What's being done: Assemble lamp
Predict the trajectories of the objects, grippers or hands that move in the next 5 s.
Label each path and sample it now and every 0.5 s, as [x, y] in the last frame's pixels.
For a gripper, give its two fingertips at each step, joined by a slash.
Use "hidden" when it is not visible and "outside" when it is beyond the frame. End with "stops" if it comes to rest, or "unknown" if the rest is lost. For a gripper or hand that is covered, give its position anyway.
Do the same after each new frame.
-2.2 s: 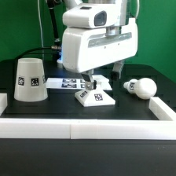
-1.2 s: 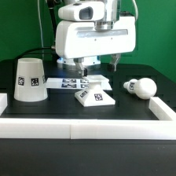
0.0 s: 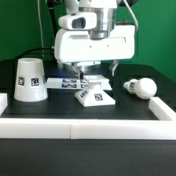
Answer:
white lamp base: [95, 93] [95, 93] [93, 94] [97, 97] [104, 104] [116, 107] [136, 109] [145, 113] [146, 114] stops
gripper: [82, 79]/[107, 77] [81, 84]/[106, 81] [84, 83]/[103, 81] [88, 86]/[108, 84] [98, 95]/[119, 92] [99, 96]/[122, 93] [128, 98]/[153, 97] [135, 102]/[160, 101] [136, 104]/[162, 103] [130, 96]/[163, 94] [133, 78]/[161, 77]

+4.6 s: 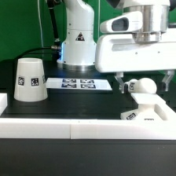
gripper: [127, 92]/[159, 90] [134, 79]/[162, 77] [135, 79]/[161, 78] [141, 76]/[165, 74] [142, 77]/[164, 75] [142, 81]/[159, 77] [142, 81]/[159, 77] [142, 80]/[159, 75] [139, 81]/[156, 76] [135, 84]/[153, 79] [134, 89]/[152, 83]

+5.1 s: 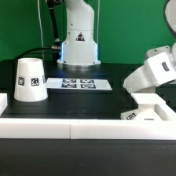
white light bulb: [142, 88] hidden hidden hidden [133, 70] [133, 65] [132, 67] [136, 64] [142, 60] [147, 55] [151, 56]
gripper: [134, 91]/[151, 85] [132, 95]/[148, 89] [131, 94]/[146, 89] [124, 75]/[141, 70] [124, 79]/[142, 74] [122, 67]/[141, 63] [121, 73]/[140, 70] [123, 57]/[142, 56] [125, 55]/[145, 55] [137, 53]/[158, 53] [138, 54]/[159, 55]

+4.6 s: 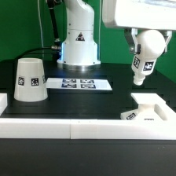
white light bulb: [148, 54] [151, 56] [155, 58] [156, 62] [155, 67] [153, 72] [152, 73] [154, 75] stops
gripper: [137, 53]/[158, 54] [140, 54]/[161, 55] [147, 51]/[168, 53] [146, 60]/[166, 61] [145, 65]/[165, 65] [145, 69]/[164, 69] [144, 70]/[163, 71] [142, 70]/[165, 71] [145, 57]/[168, 59] [145, 56]/[168, 58] [140, 64]/[163, 62]

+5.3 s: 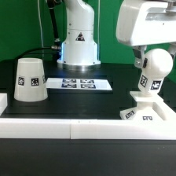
white light bulb: [154, 75] [153, 75] [150, 75] [149, 74] [149, 73] [148, 73] [149, 74] [151, 74] [153, 75] stops
gripper: [142, 66]/[165, 62] [143, 68]/[167, 64] [144, 67]/[164, 64] [138, 65]/[164, 64] [135, 63]/[165, 64] [133, 63]/[163, 65] [137, 62]/[161, 66] [137, 62]/[164, 66] [140, 64]/outside [140, 66]/[174, 64] [145, 68]/[171, 65]

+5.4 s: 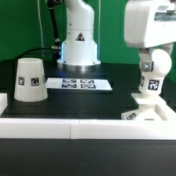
white lamp base: [147, 114] [147, 114] [147, 114] [143, 114] [145, 114] [146, 114] stops
white light bulb: [153, 75] [153, 75] [152, 75] [146, 75] [147, 75] [148, 75] [149, 75] [149, 75] [149, 75] [150, 76] [151, 76]
gripper: [149, 70]/[162, 65] [162, 73]/[154, 67] [161, 73]/[150, 67] [151, 72]/[147, 68] [143, 72]/[154, 69] [140, 71]/[160, 69] [135, 69]/[164, 71] [133, 67]/[163, 72] [133, 67]/[159, 73] [139, 67]/[158, 74] [141, 66]/[164, 74]

